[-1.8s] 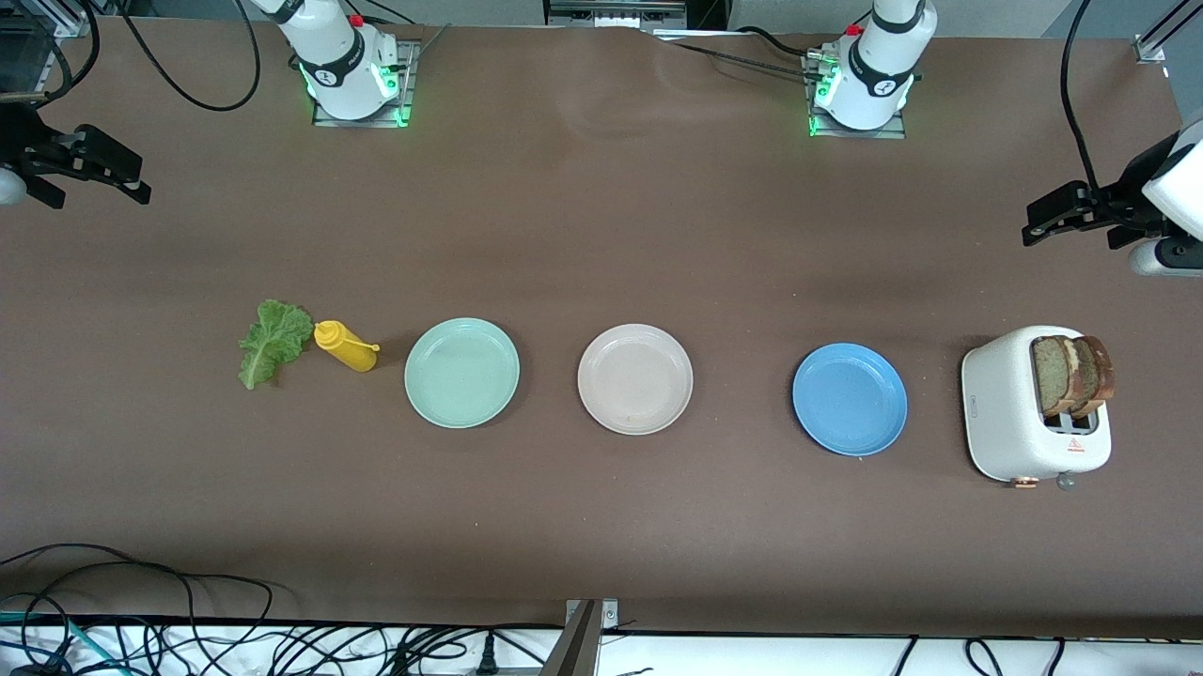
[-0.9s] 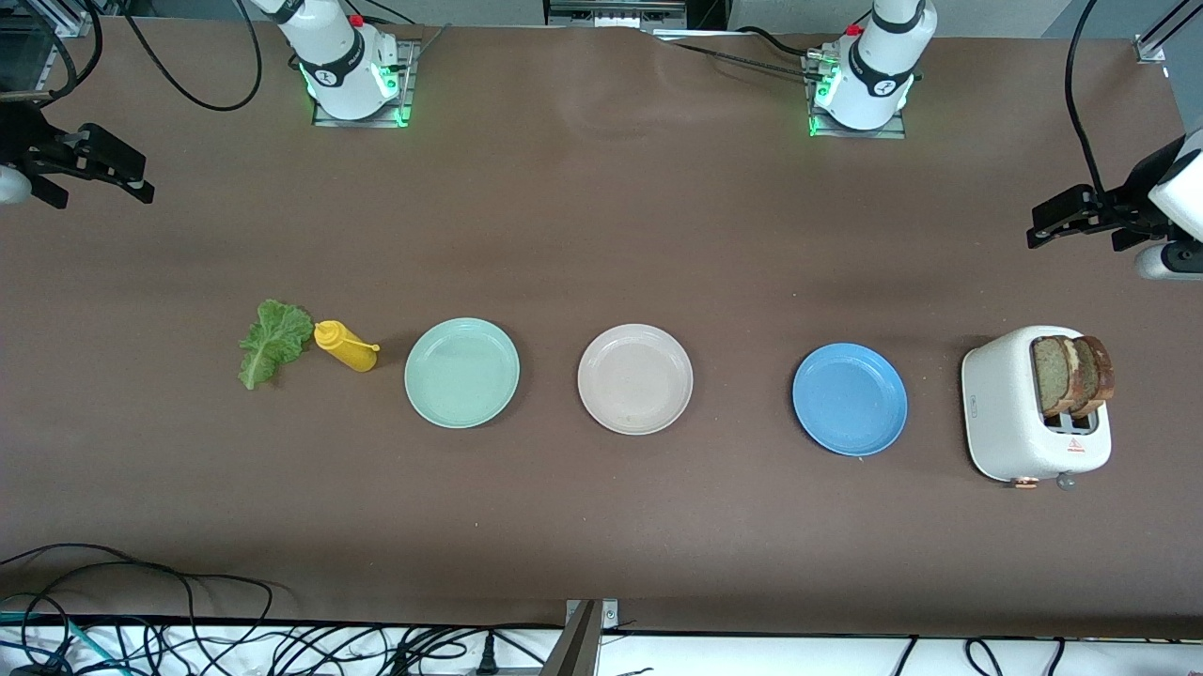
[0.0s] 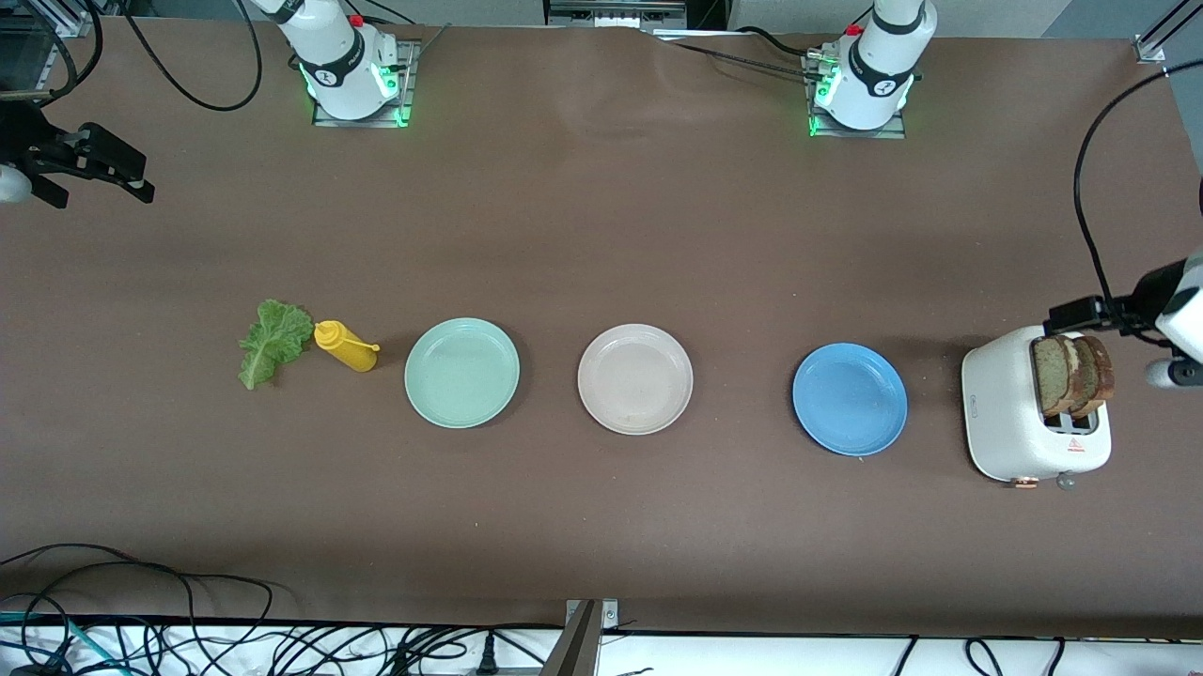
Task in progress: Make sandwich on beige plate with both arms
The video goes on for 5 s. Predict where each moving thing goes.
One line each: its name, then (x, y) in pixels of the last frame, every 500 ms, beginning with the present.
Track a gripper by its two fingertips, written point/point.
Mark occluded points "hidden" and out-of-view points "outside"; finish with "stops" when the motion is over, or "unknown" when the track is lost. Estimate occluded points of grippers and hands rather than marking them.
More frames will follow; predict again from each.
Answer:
robot's left gripper: (1048, 330)/(1117, 329) (1035, 373)/(1099, 374) (1027, 382)/(1089, 384) (1032, 383)/(1094, 385) (1034, 391)/(1095, 393) (1029, 394)/(1091, 395) (1026, 394)/(1079, 396) (1030, 393)/(1060, 396) (1049, 394)/(1056, 395) (1061, 389)/(1068, 390) (1111, 391)/(1119, 392)

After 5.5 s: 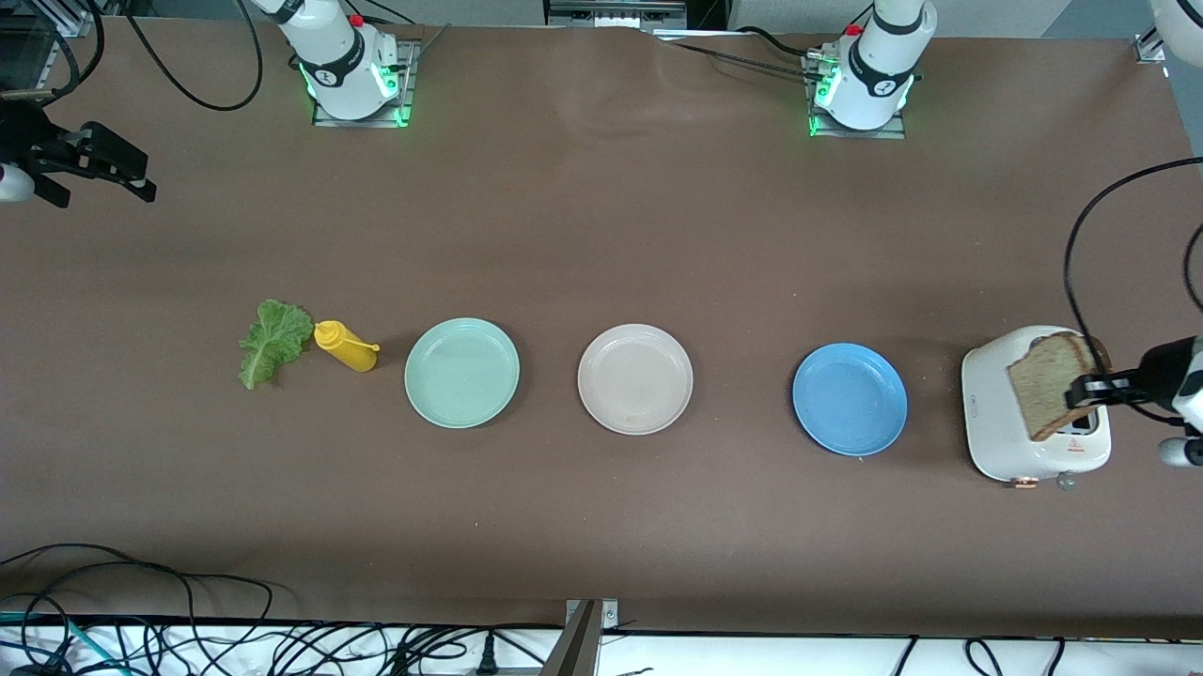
light bread slice: (1047, 385) (924, 388) (808, 409) (719, 403) (643, 394) (630, 386) stops
robot's left gripper: (1065, 400)/(1072, 400) (937, 404)/(942, 403) (834, 428)/(837, 426) (730, 419)/(733, 417) (665, 408)/(667, 405) (644, 396)/(647, 393) (645, 395)/(647, 393) (645, 405)/(664, 390) (680, 426)/(706, 407) (751, 435)/(785, 421) (847, 422)/(897, 418)
robot's right gripper: (69, 200)/(149, 196) (70, 200)/(149, 196) (70, 200)/(149, 195) (69, 200)/(149, 195) (82, 200)/(162, 194) (85, 198)/(165, 191) (90, 195)/(170, 188) (92, 194)/(172, 186) (96, 193)/(176, 185) (91, 213)/(169, 206) (114, 257)/(184, 249)

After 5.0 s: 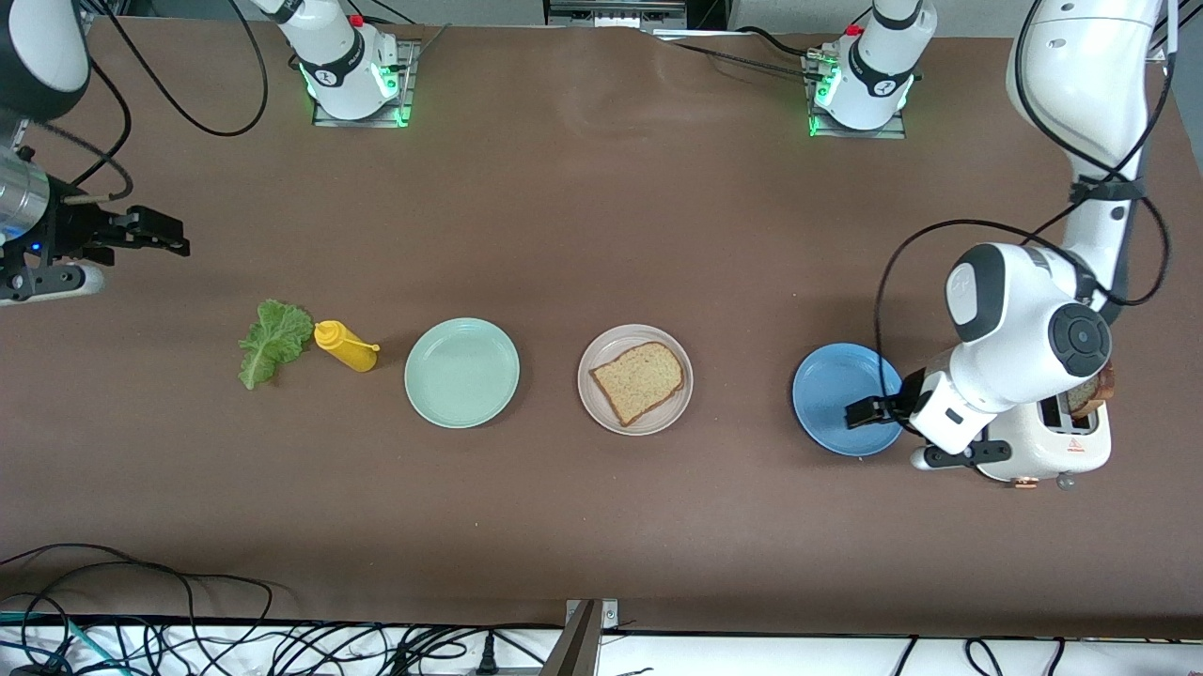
green lettuce leaf: (274, 340) (274, 340) (274, 340) (274, 340) (276, 339) (275, 341) (254, 340) (275, 327) (372, 317) (519, 332) (616, 355)
robot's left gripper: (849, 422)/(900, 418) (920, 388)/(981, 391) (969, 331)/(1036, 336) (998, 283)/(1071, 286) (1035, 216)/(1115, 219) (1022, 219)/(1101, 223) (1017, 232)/(1095, 236) stops
robot's right gripper: (113, 258)/(183, 249) (155, 291)/(216, 284) (206, 321)/(261, 312) (221, 351)/(271, 348) (239, 354)/(266, 354) (250, 357)/(254, 357) (233, 362)/(236, 362) (226, 346)/(230, 346) (338, 331)/(341, 332) (495, 347)/(498, 349) (594, 360)/(596, 362)

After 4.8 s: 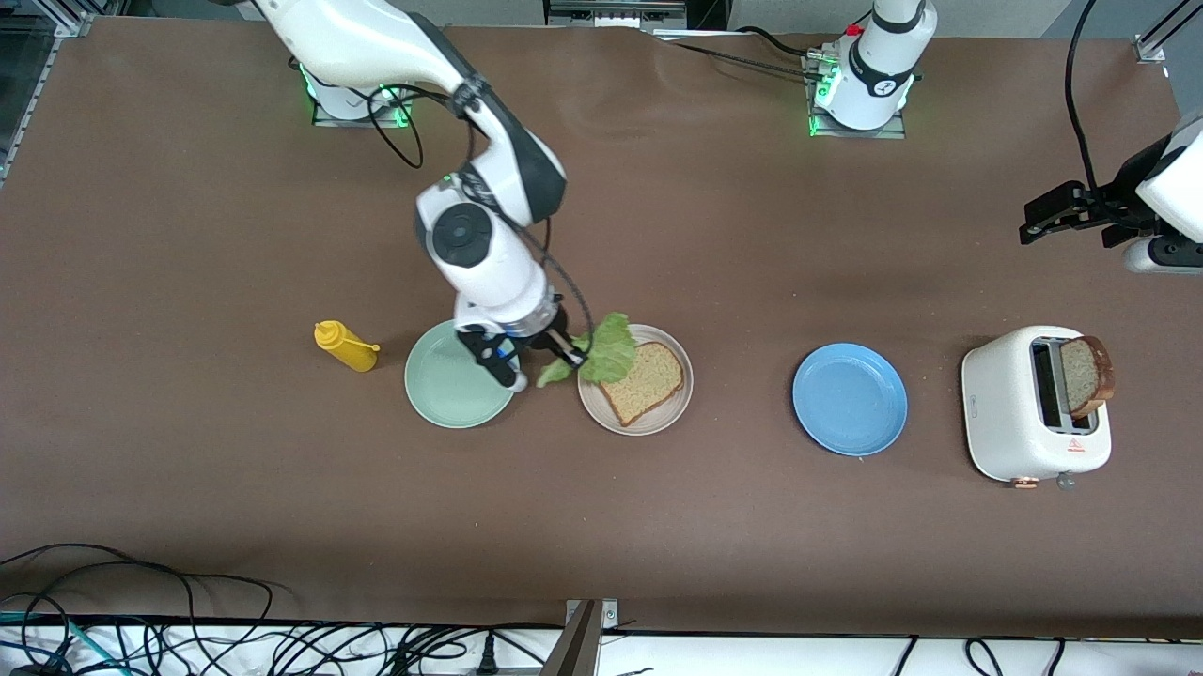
green lettuce leaf: (598, 351) (629, 372) (632, 397) stops
robot's right gripper: (568, 359)/(571, 361) (609, 373)/(611, 375) (609, 366)/(628, 387) (572, 364)/(605, 397) (513, 345)/(558, 376) (397, 355)/(457, 372) (366, 368)/(427, 381) (350, 366)/(411, 378) (320, 368)/(383, 372) (261, 329)/(327, 322) (230, 304)/(291, 287)

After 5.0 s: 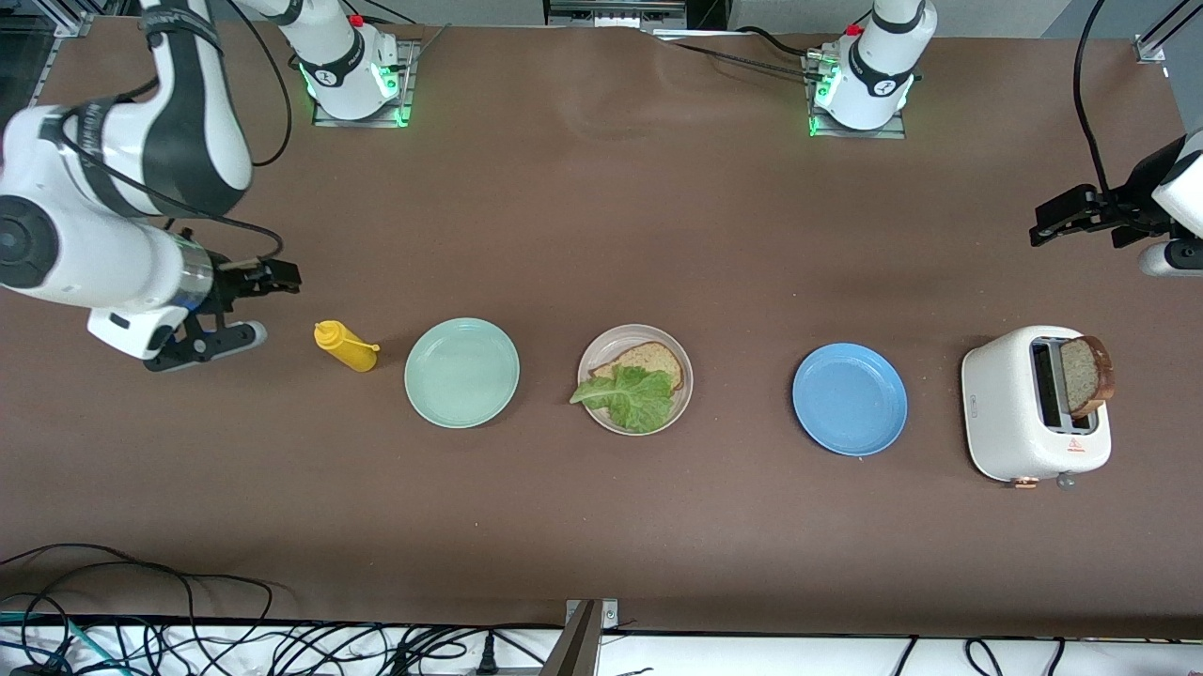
yellow mustard bottle: (344, 346) (344, 346) (344, 346) (344, 346) (344, 346) (344, 346) (344, 346) (347, 349) (356, 365) (396, 379) (449, 390)
robot's right gripper: (229, 304)/(290, 286) (205, 303)/(257, 272) (179, 303)/(212, 261) (201, 303)/(211, 253) (285, 338)/(285, 286) (317, 367)/(320, 316) (347, 372)/(349, 325) (361, 356)/(362, 341) (363, 367)/(363, 358) (390, 383)/(390, 379) (429, 395)/(430, 391)

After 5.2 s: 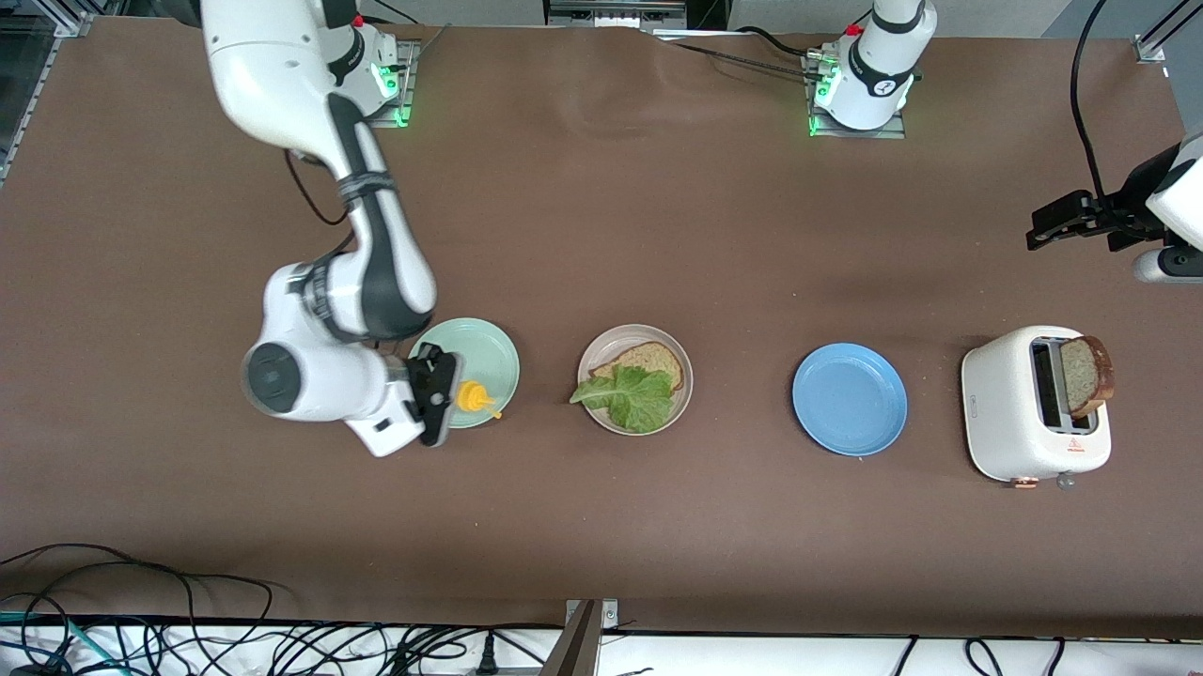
yellow mustard bottle: (470, 394) (491, 375) (503, 355) (500, 349) (498, 349) (477, 354) (446, 397) (368, 389) (340, 373) (343, 365) (346, 357)
robot's right gripper: (445, 392)/(447, 388) (471, 383)/(472, 379) (502, 362)/(503, 358) (493, 359)/(493, 355) (493, 359)/(493, 355) (475, 360)/(476, 356) (423, 393)/(425, 389) (379, 387)/(379, 383) (352, 372)/(352, 367) (343, 359)/(342, 355) (360, 355)/(360, 351)

